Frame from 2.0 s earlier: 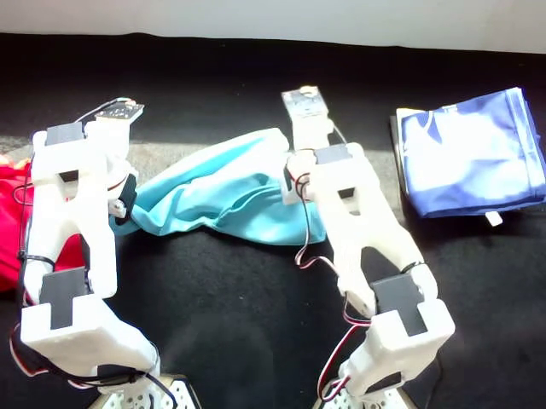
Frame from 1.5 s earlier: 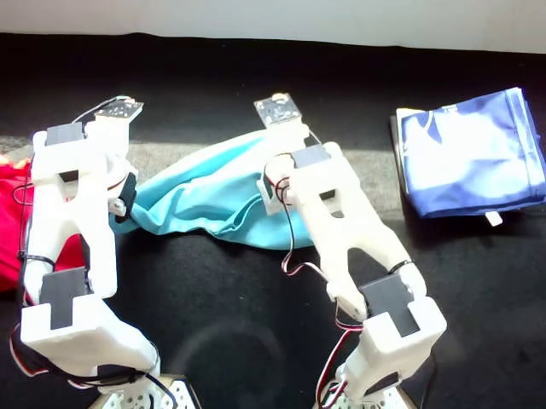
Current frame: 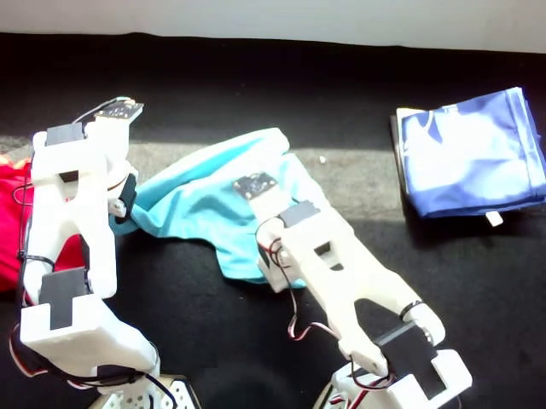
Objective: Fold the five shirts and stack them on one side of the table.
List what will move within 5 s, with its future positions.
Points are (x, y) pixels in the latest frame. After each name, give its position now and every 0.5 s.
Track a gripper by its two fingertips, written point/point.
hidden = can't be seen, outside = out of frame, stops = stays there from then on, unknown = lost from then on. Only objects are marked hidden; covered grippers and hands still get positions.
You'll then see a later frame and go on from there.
light blue T-shirt: (234, 204) (234, 205) (234, 205) (247, 205) (264, 204) (278, 204) (280, 208) stops
left gripper: (120, 224)/(114, 224) (120, 224)/(114, 224) (120, 225)/(114, 225) (147, 245)/(135, 237) (181, 270)/(160, 252) (208, 293)/(183, 266) (212, 307)/(193, 277) (214, 307)/(198, 279) (217, 307)/(204, 279) (224, 314)/(213, 287) (232, 315)/(222, 298)
right gripper: (275, 269)/(282, 267) (276, 270)/(283, 267) (278, 270)/(285, 267) (318, 246)/(325, 244) (367, 215)/(374, 214) (406, 191)/(414, 191) stops

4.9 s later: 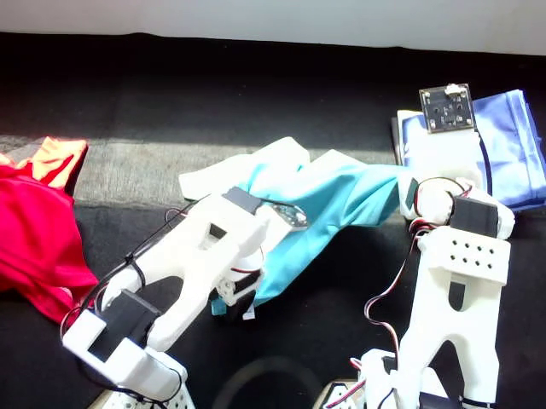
light blue T-shirt: (280, 212) (280, 207) (280, 203) (314, 153) (303, 136) (294, 153) (299, 162) (286, 183) (286, 217) (279, 228) (273, 239)
left gripper: (232, 319)/(222, 300) (231, 302)/(222, 290) (229, 285)/(223, 280) (183, 175)/(177, 171) (127, 133)/(118, 129) (86, 128)/(74, 126) (82, 124)/(69, 122) (37, 154)/(23, 151) (33, 153)/(20, 150) (31, 155)/(17, 152) (28, 156)/(15, 153)
right gripper: (406, 191)/(414, 191) (403, 187)/(410, 187) (399, 184)/(407, 184) (429, 101)/(440, 100) (478, 46)/(491, 43) (503, 36)/(518, 32) (482, 64)/(497, 60) (502, 102)/(519, 99) (516, 136)/(533, 134) (519, 180)/(536, 178) (522, 223)/(539, 222)

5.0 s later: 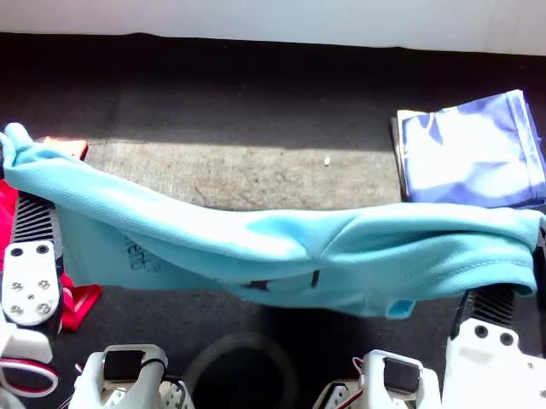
light blue T-shirt: (273, 239) (274, 217) (269, 166) (260, 153) (254, 143) (258, 168) (260, 186) (260, 193) (260, 199) (259, 202) (258, 203)
left gripper: (28, 156)/(15, 153) (66, 137)/(54, 134) (125, 105)/(116, 102) (124, 95)/(117, 92) (113, 89)/(107, 86) (135, 131)/(129, 129) (147, 170)/(141, 167) (146, 198)/(140, 196) (147, 214)/(141, 211) (145, 221)/(134, 215) (143, 223)/(123, 210)
right gripper: (522, 223)/(539, 222) (481, 149)/(495, 148) (406, 56)/(415, 55) (384, 58)/(392, 57) (373, 60)/(381, 59) (361, 106)/(369, 105) (354, 147)/(362, 146) (357, 181)/(365, 181) (361, 220)/(369, 219) (357, 244)/(371, 242) (349, 258)/(372, 256)

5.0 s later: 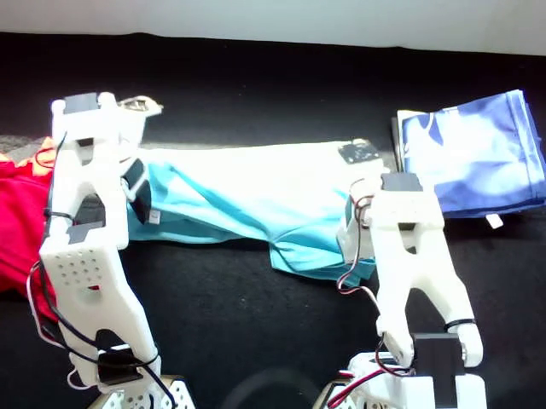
left gripper: (143, 223)/(123, 210) (142, 189)/(124, 180) (135, 165)/(117, 163) (138, 159)/(121, 159) (146, 161)/(129, 161) (142, 169)/(125, 169) (129, 165)/(113, 165) (133, 155)/(117, 155) (153, 194)/(140, 190) (147, 221)/(132, 216) (143, 225)/(129, 220)
right gripper: (349, 258)/(372, 256) (346, 211)/(370, 208) (337, 180)/(359, 177) (340, 168)/(357, 166) (347, 160)/(359, 158) (351, 161)/(363, 159) (358, 158)/(370, 156) (364, 143)/(376, 142) (366, 135)/(378, 134) (342, 196)/(357, 194) (320, 230)/(336, 226)

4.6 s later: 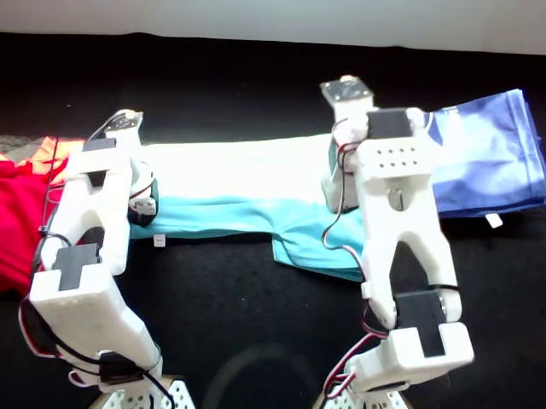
right gripper: (336, 211)/(352, 209) (316, 235)/(333, 230) (297, 258)/(313, 252) (286, 257)/(301, 251) (275, 252)/(289, 246) (261, 253)/(274, 247) (259, 247)/(272, 241) (260, 240)/(272, 234) (290, 214)/(303, 209) (316, 192)/(329, 189) (328, 182)/(340, 179)

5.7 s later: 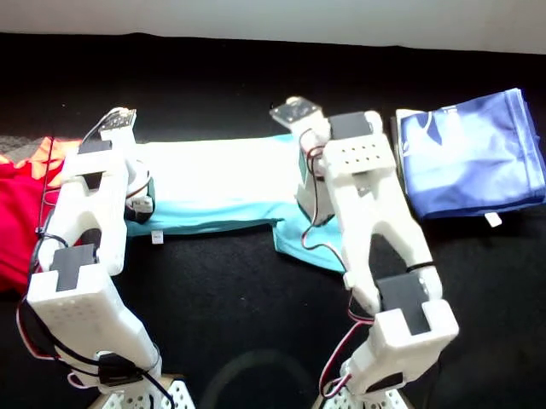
right gripper: (311, 221)/(326, 216) (296, 259)/(322, 255) (300, 257)/(324, 254) (311, 251)/(329, 248) (322, 244)/(333, 241) (331, 216)/(339, 214) (337, 174)/(346, 172) (327, 164)/(336, 162) (305, 176)/(315, 173) (284, 188)/(294, 185) (276, 196)/(286, 193)

